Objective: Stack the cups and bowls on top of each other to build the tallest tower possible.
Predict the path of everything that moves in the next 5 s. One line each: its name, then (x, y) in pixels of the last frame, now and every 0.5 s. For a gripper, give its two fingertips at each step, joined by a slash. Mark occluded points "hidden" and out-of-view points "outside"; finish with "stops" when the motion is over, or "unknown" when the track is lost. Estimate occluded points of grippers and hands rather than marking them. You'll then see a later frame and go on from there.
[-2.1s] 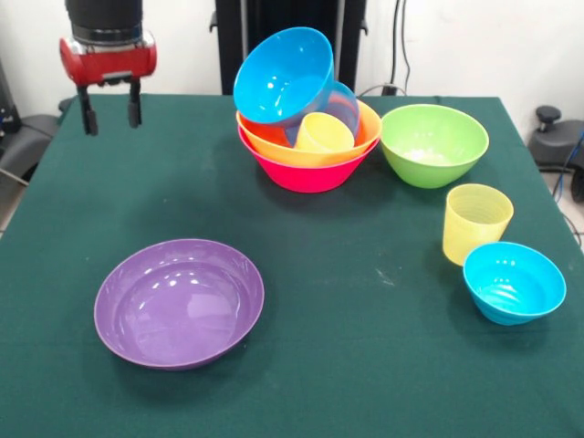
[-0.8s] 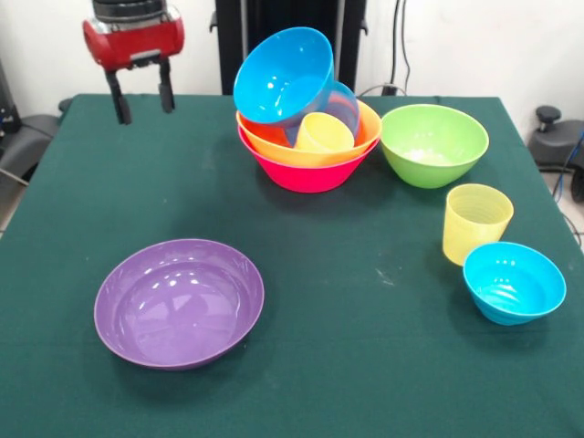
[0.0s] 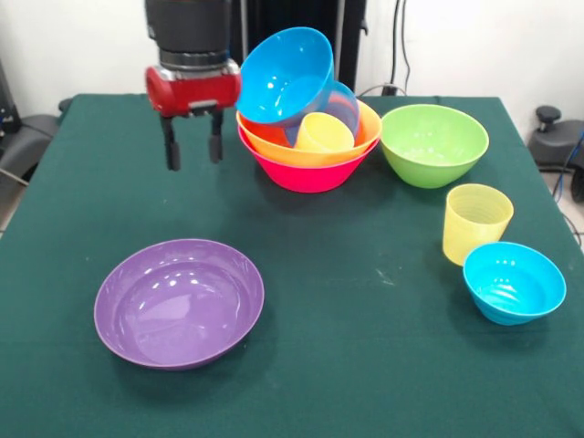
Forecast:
gripper: (210, 158)/(180, 165) (244, 194)/(217, 200) (241, 226)/(214, 232) (231, 242)/(205, 249) (212, 248)/(184, 253) (224, 221)/(196, 228) (228, 192)/(198, 199) (226, 179)/(196, 187) (225, 178)/(197, 187) (229, 187)/(201, 197) (211, 205)/(182, 212)

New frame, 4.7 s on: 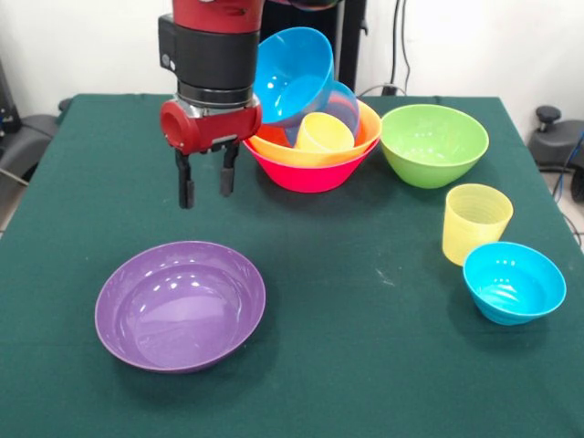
purple bowl: (181, 307) (181, 307) (181, 307) (181, 307) (181, 307) (181, 307) (181, 307) (181, 307) (180, 306) (176, 302) (170, 296)
gripper: (225, 194)/(198, 203) (202, 210)/(172, 215) (200, 223)/(169, 226) (204, 230)/(172, 234) (212, 236)/(181, 241) (227, 239)/(198, 245) (232, 237)/(203, 245) (232, 241)/(203, 249) (231, 244)/(203, 254) (235, 247)/(209, 257) (223, 250)/(223, 250)

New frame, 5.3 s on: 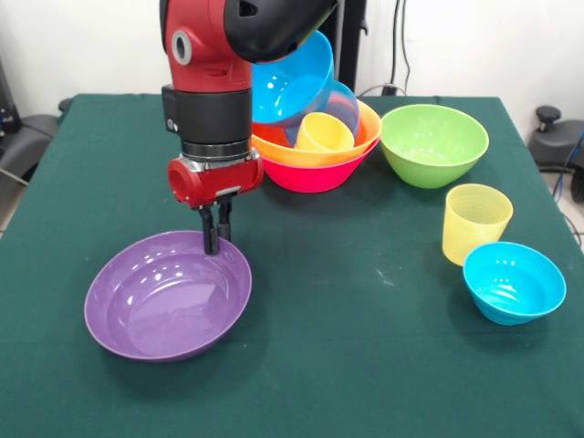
purple bowl: (168, 296) (167, 291) (171, 277) (175, 253) (162, 199) (155, 115) (181, 41) (199, 8) (213, 0) (220, 0) (239, 0)
gripper: (223, 250)/(223, 250) (225, 248)/(225, 248) (237, 236)/(237, 236) (239, 211)/(239, 211) (227, 154)/(227, 154) (216, 74)/(216, 74) outside outside outside outside outside

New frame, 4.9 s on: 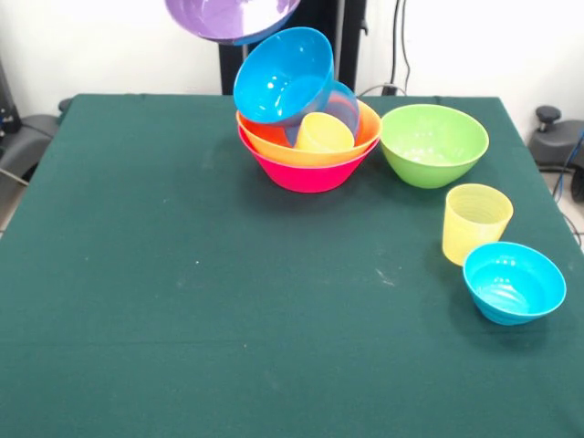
purple bowl: (234, 0) (259, 0) (280, 0) (280, 3) (279, 33) (277, 50) (280, 58) (284, 60) stops
blue bowl: (284, 77) (284, 77) (284, 77) (284, 77) (284, 77) (284, 77) (283, 80) (281, 83) (276, 90) stops
gripper: outside outside outside outside outside (326, 17)/(326, 17) (329, 26)/(329, 26) (336, 26)/(336, 26) (341, 29)/(341, 29) (333, 33)/(333, 33) (331, 32)/(331, 32)

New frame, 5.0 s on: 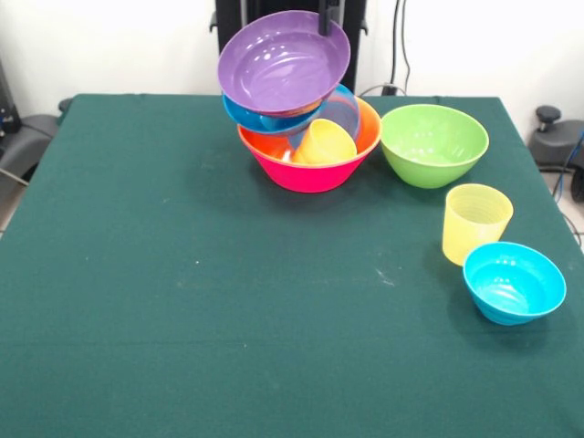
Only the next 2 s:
purple bowl: (284, 63) (276, 78) stops
gripper: (331, 32)/(331, 32) (340, 28)/(321, 34) (340, 27)/(321, 33) (339, 18)/(320, 24) (351, 9)/(329, 13)

